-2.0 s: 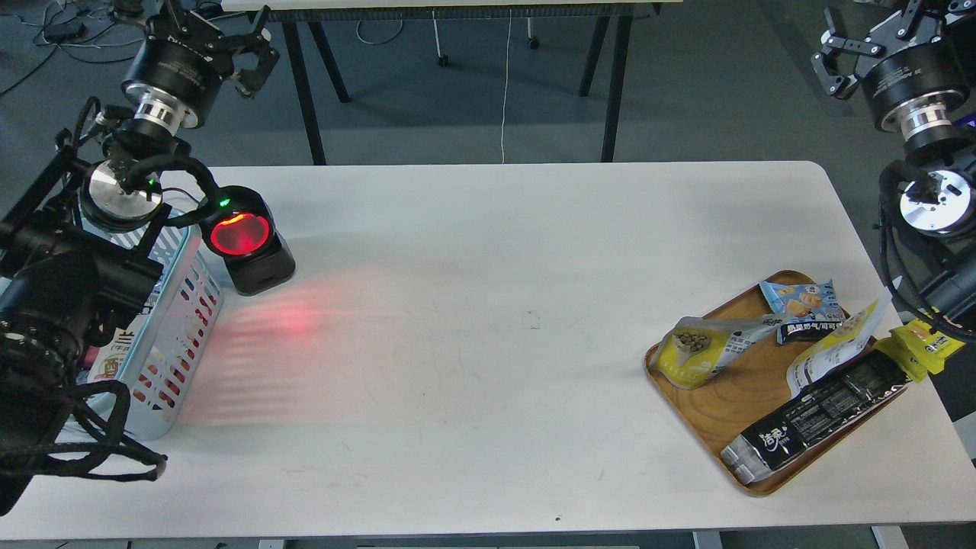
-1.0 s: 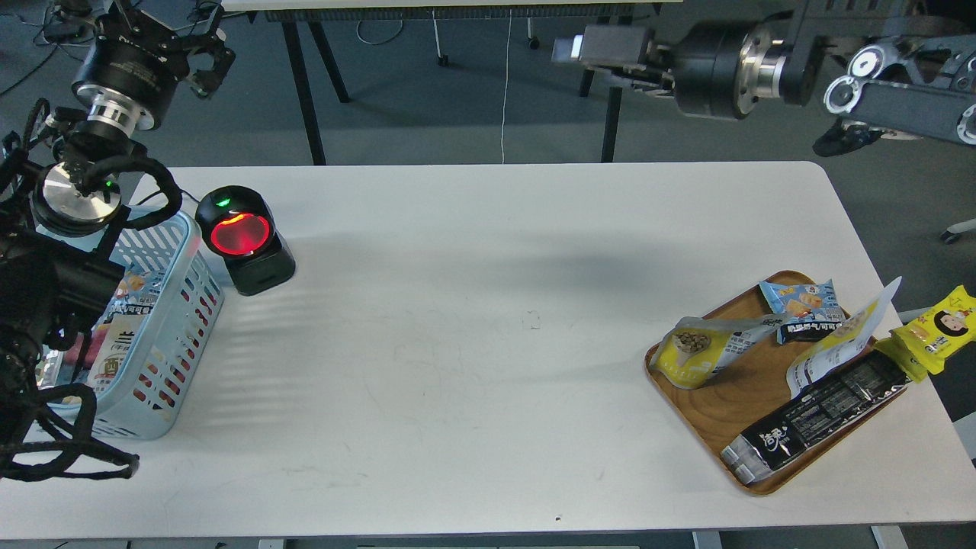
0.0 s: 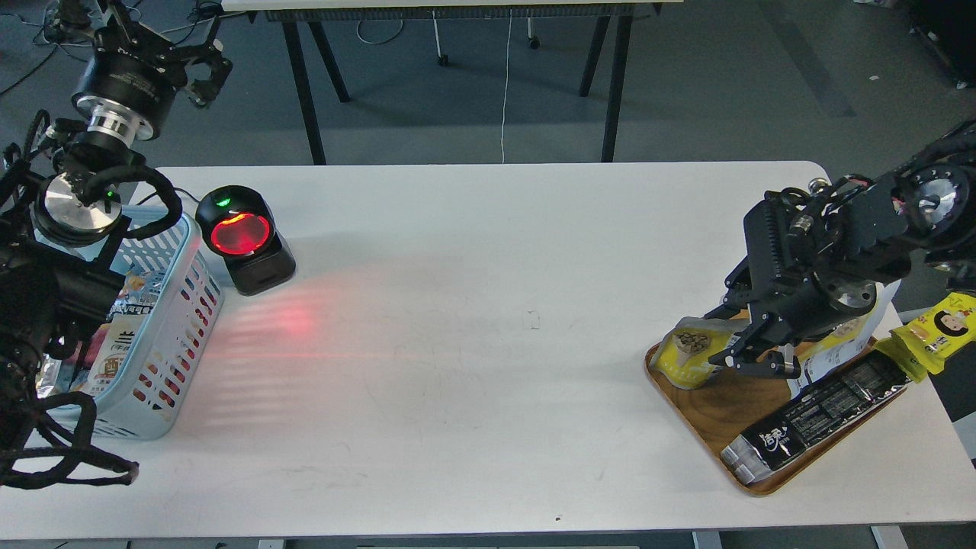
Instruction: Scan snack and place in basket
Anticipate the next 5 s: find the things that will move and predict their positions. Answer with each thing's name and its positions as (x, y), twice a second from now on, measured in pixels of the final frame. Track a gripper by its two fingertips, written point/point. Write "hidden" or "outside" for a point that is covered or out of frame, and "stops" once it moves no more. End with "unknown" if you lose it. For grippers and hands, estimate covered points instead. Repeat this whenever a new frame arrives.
yellow and white snack pouch: (709, 348) (691, 343) (598, 248) (541, 261) (498, 283) (493, 297) (506, 294) stops
robot's left gripper: outside/(228, 26) outside/(225, 26) outside/(215, 23) outside/(217, 26) outside/(218, 26) outside/(219, 28) outside/(215, 8) outside (553, 128)/(502, 116) (519, 290)/(494, 237) (519, 281)/(504, 252)
robot's right gripper: (710, 361)/(708, 337) (690, 339)/(690, 339) (614, 239)/(614, 239) (471, 262)/(471, 262) (482, 272)/(482, 271) (483, 295)/(485, 269) (468, 205)/(486, 155) outside/(693, 16) outside (870, 20)/(809, 82) (859, 9)/(796, 70)

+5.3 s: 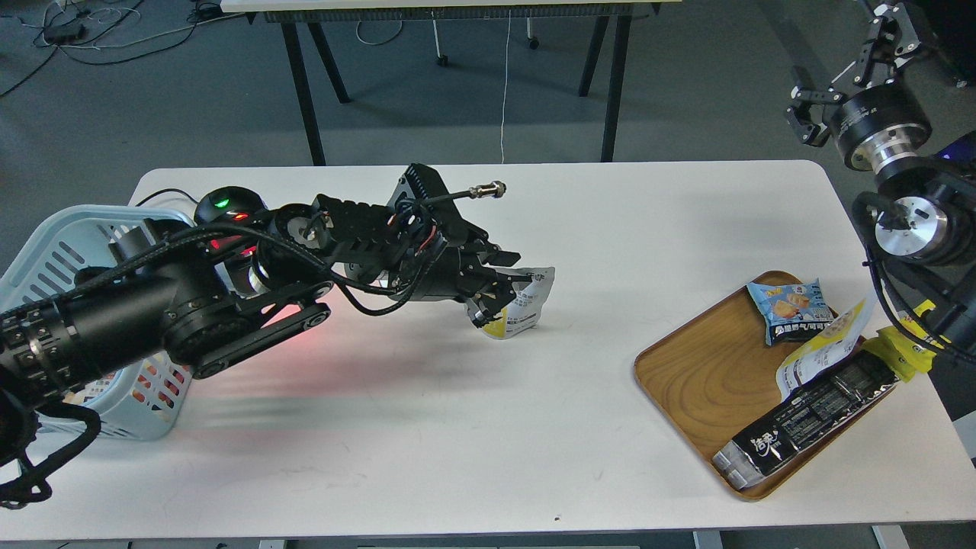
yellow and white snack pouch: (506, 297) (489, 276) (371, 267) (304, 264) (295, 259) (285, 235) (204, 199) (114, 178) (104, 234) (119, 262) (124, 266)
robot's left gripper: (519, 278)/(513, 266) (488, 259)/(488, 258) (364, 224)/(364, 223) (283, 236)/(282, 236) (281, 231)/(281, 230) (274, 211)/(274, 211) (173, 150)/(173, 150) (50, 131)/(50, 130) (76, 203)/(59, 192) (107, 82)/(46, 70) outside
robot's right gripper: (853, 10)/(791, 71) outside/(788, 56) outside/(793, 49) outside/(799, 44) outside/(799, 38) outside/(800, 31) outside/(797, 33) outside/(790, 34) outside/(797, 31) outside/(800, 28) outside

